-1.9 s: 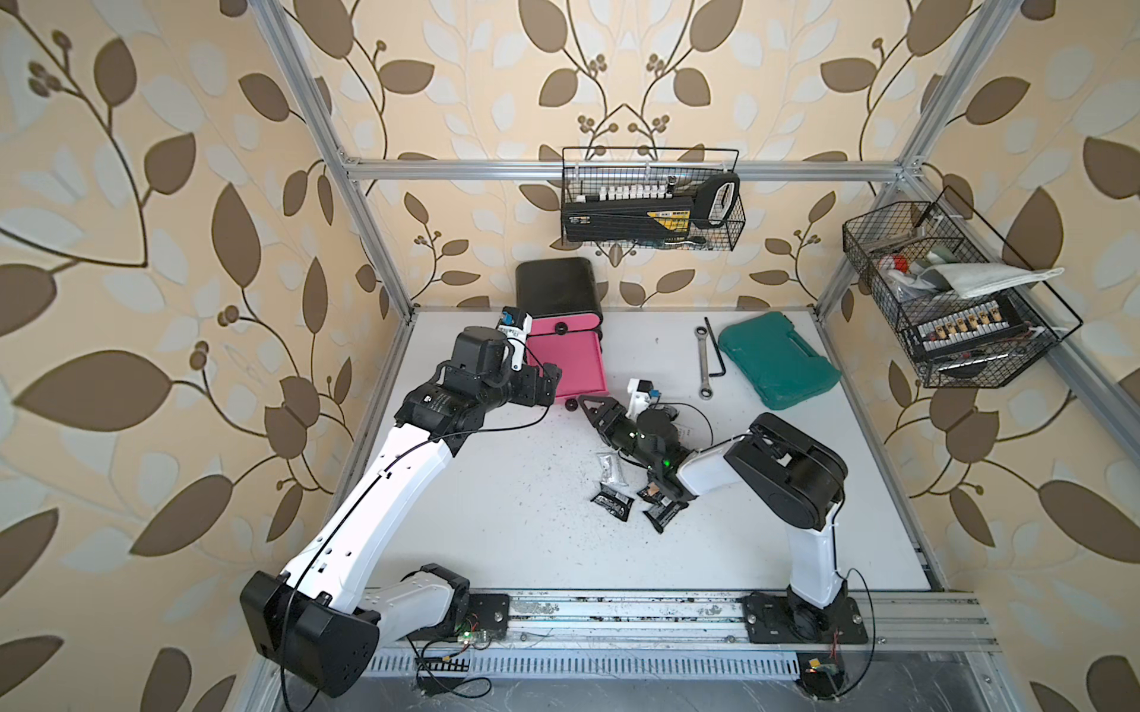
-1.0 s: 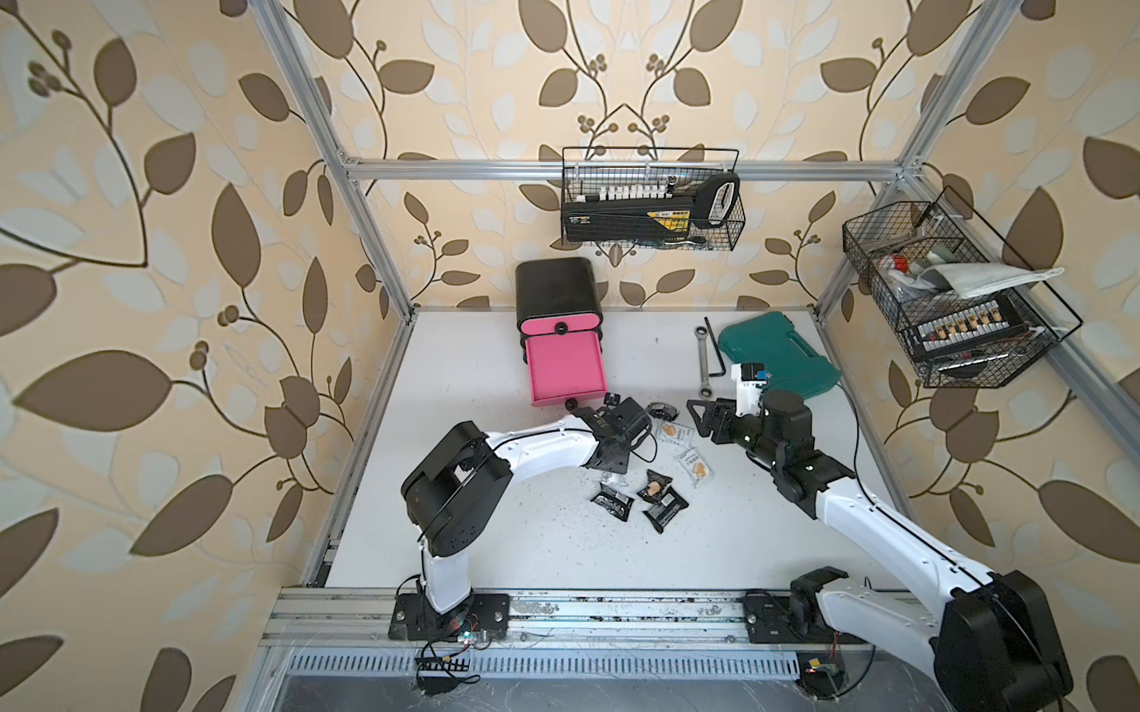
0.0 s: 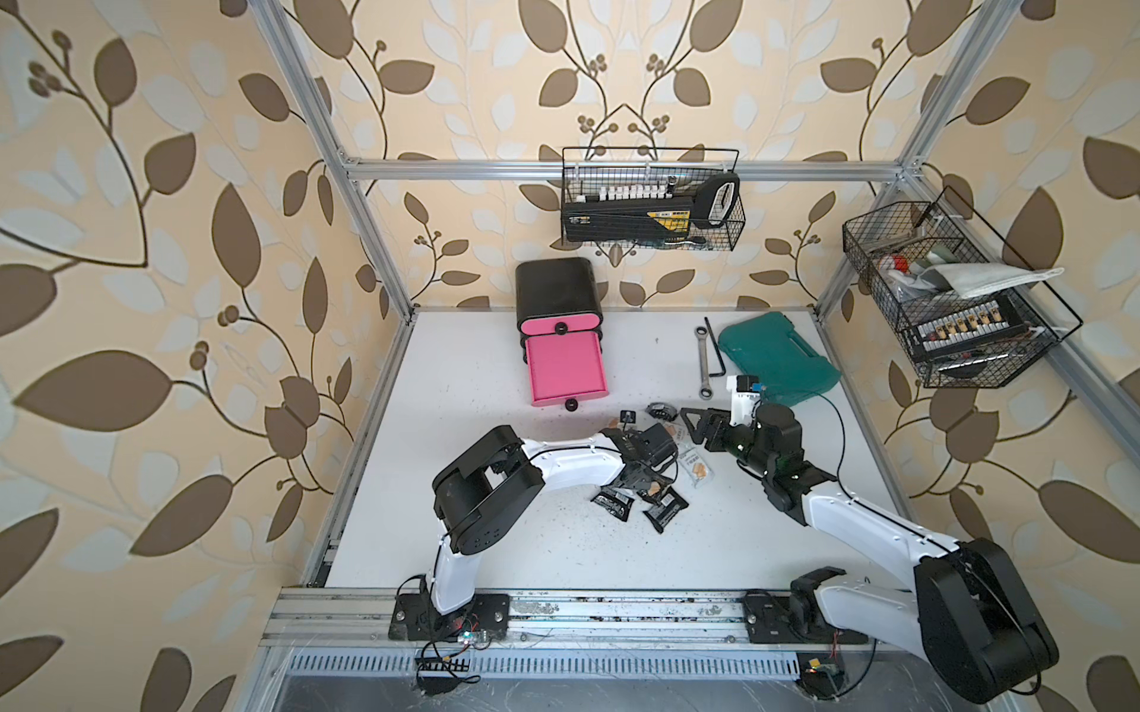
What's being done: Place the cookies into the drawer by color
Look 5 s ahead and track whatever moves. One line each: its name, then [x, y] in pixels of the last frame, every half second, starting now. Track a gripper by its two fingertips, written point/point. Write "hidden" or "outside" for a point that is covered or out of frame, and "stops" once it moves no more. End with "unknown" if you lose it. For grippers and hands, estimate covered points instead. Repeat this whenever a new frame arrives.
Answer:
white cookie packet: [620, 473] hidden hidden hidden [545, 383] stops
robot's left gripper: [617, 471]/[629, 472] [611, 411]/[621, 411] [553, 356]/[562, 356] [539, 366]/[553, 365] [541, 364]/[568, 362] [633, 413]/[663, 415] [668, 454]/[704, 453] [675, 459]/[714, 459] [673, 463]/[708, 468] [674, 470]/[692, 475] [659, 465]/[674, 468]
robot's right gripper: [682, 411]/[706, 412] [683, 411]/[707, 412] [683, 412]/[707, 413] [683, 411]/[707, 412] [683, 411]/[707, 412] [705, 406]/[733, 414] [751, 412]/[779, 432] [759, 414]/[787, 435] [758, 414]/[786, 435] [757, 414]/[785, 435] [743, 410]/[771, 427]

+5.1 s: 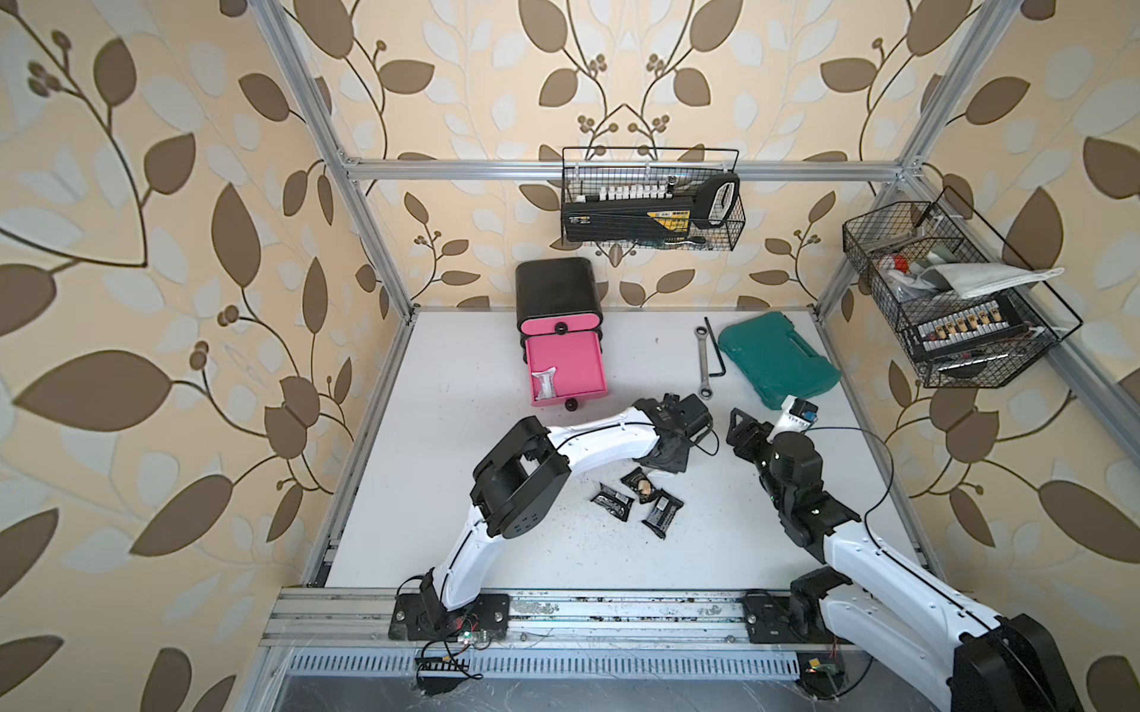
robot's left gripper: [656, 457]/[670, 460] [597, 379]/[611, 379] [561, 370]/[573, 371] [551, 367]/[575, 368] [593, 369]/[615, 371] [596, 434]/[626, 439] [590, 428]/[625, 431] [611, 430]/[624, 430] [611, 422]/[622, 422] [584, 363]/[595, 362] [579, 363]/[590, 362]
robot's right gripper: [734, 411]/[763, 425] [690, 419]/[715, 419] stops

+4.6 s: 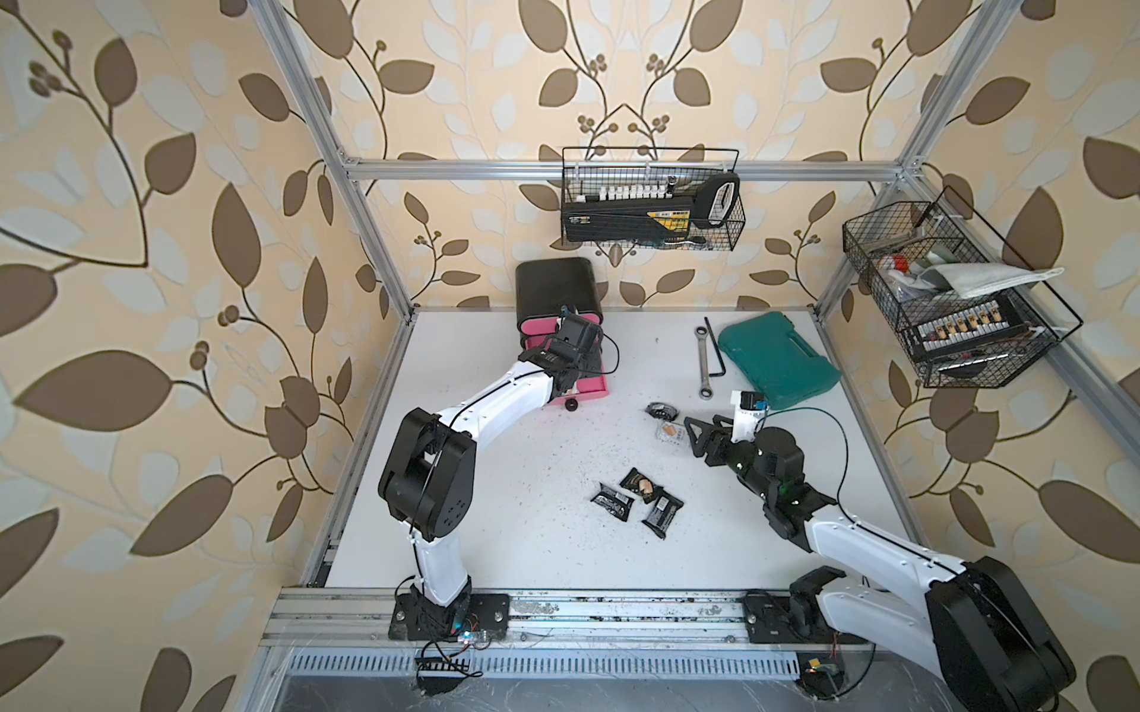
robot's left gripper: [578, 358]/[589, 357] [579, 366]/[590, 365] [578, 370]/[600, 367] [621, 361]/[645, 363] [649, 427]/[691, 442] [651, 420]/[691, 434] [655, 422]/[691, 436] [663, 434]/[677, 438] [663, 441]/[670, 442] [628, 390]/[635, 390] [554, 351]/[561, 350]
robot's right gripper: [686, 420]/[712, 419] [684, 420]/[710, 418] [683, 420]/[710, 418] [685, 419]/[711, 418] [713, 412]/[742, 417] stops

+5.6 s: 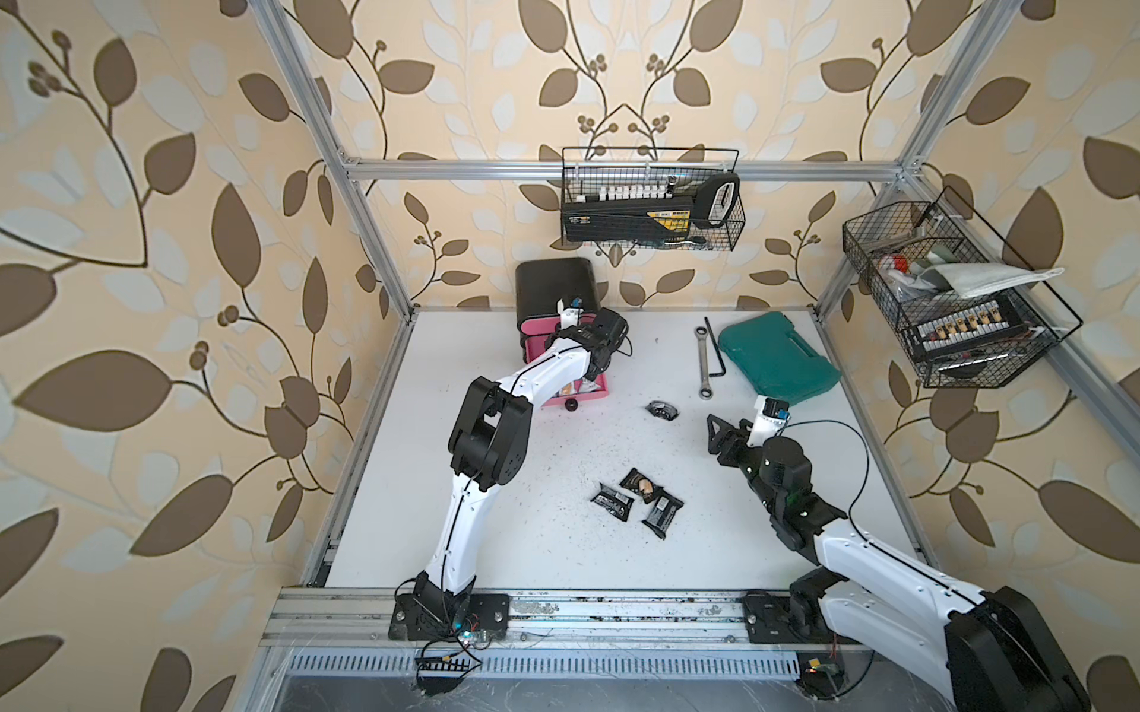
robot's left gripper: [546, 344]/[554, 344] [548, 353]/[565, 353] [558, 352]/[578, 350] [572, 393]/[574, 393] [560, 386]/[561, 386] [560, 365]/[561, 365] [562, 367]/[564, 366] [568, 407]/[582, 400] [563, 417]/[591, 409] [564, 407]/[583, 403] [566, 407]/[578, 405]

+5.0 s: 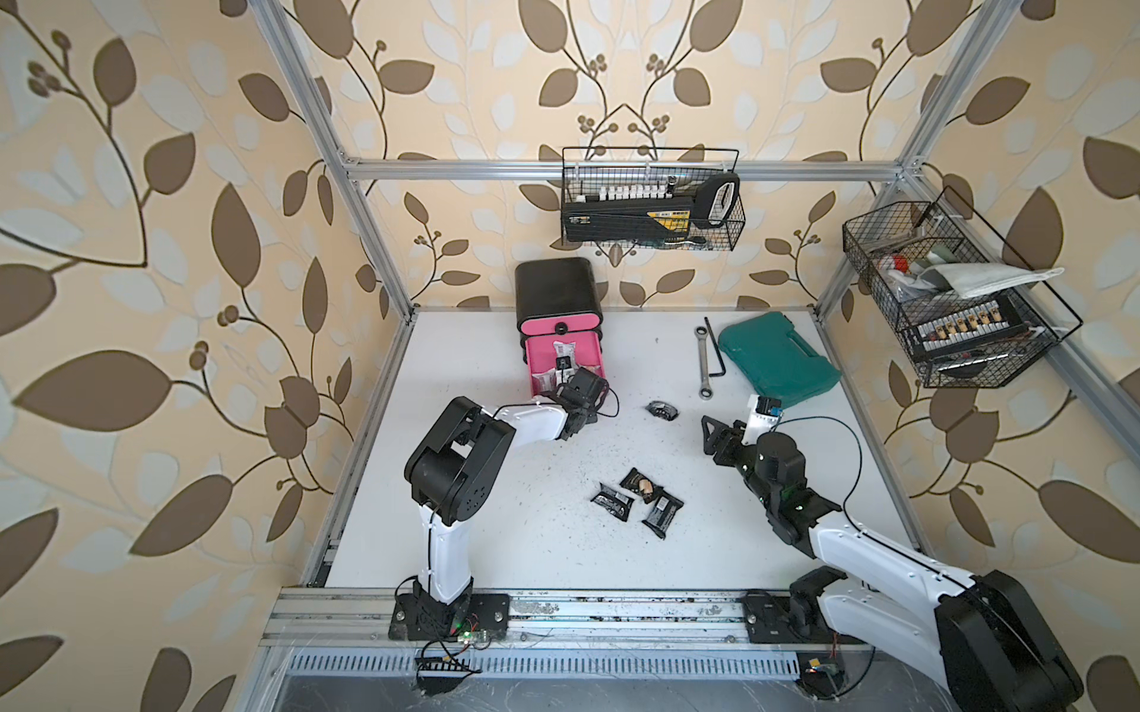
white cookie packet: [545, 381] [538, 372] [529, 360] [520, 347] hidden hidden hidden hidden hidden hidden hidden
pink drawer: [566, 367] [558, 358] [550, 346] [541, 335] [541, 331] [541, 329] [541, 329] [540, 325] [540, 318] stops
robot's left gripper: [566, 407]/[578, 405] [557, 401]/[570, 398] [548, 385]/[560, 383] [534, 369]/[551, 367] [520, 335]/[538, 332] [526, 349]/[539, 345] [519, 382]/[520, 381] [521, 363]/[522, 363] [527, 351]/[528, 350] [532, 340]/[532, 339] [534, 338]/[535, 338]
robot's right gripper: [704, 419]/[733, 424] [659, 433]/[684, 424] stops

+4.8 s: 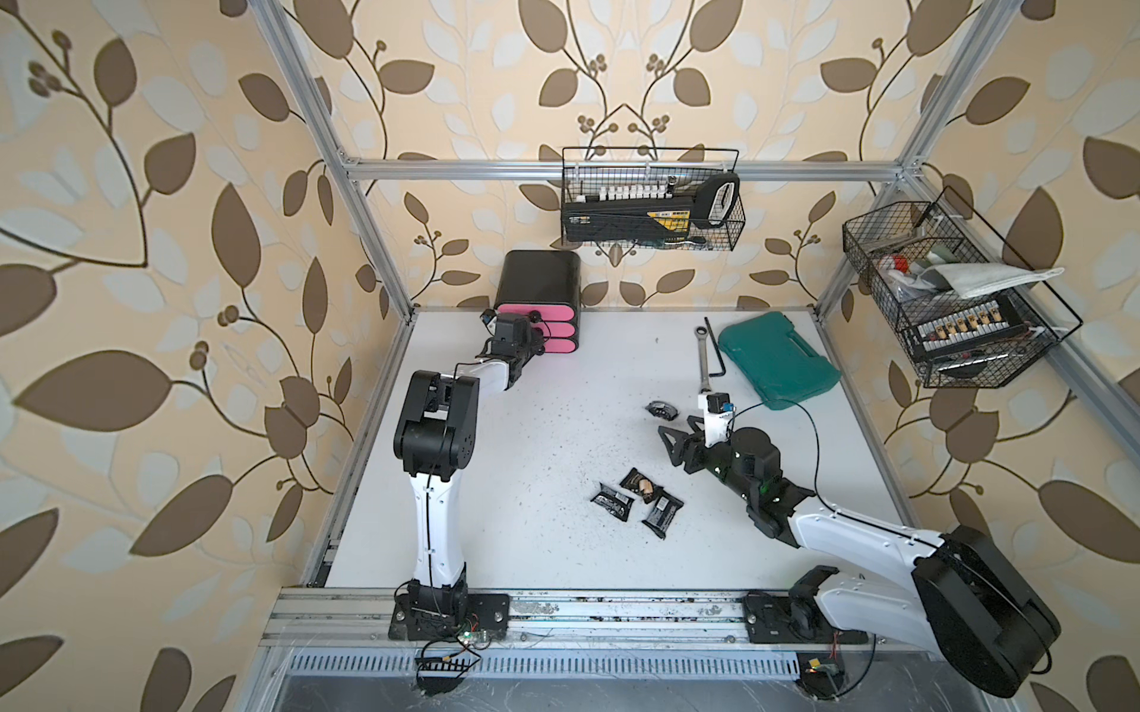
pink drawer: [540, 328] [540, 328] [540, 328] [540, 328] [540, 328] [540, 331] [540, 360] stops
robot's left gripper: [531, 337]/[532, 336] [535, 359]/[535, 358] [535, 357]/[541, 344] [538, 357]/[545, 342] [540, 353]/[545, 343] [540, 355]/[543, 347] [536, 388]/[539, 380] [532, 400]/[539, 382] [564, 396]/[586, 381] [591, 468]/[623, 474] [601, 492]/[621, 498]

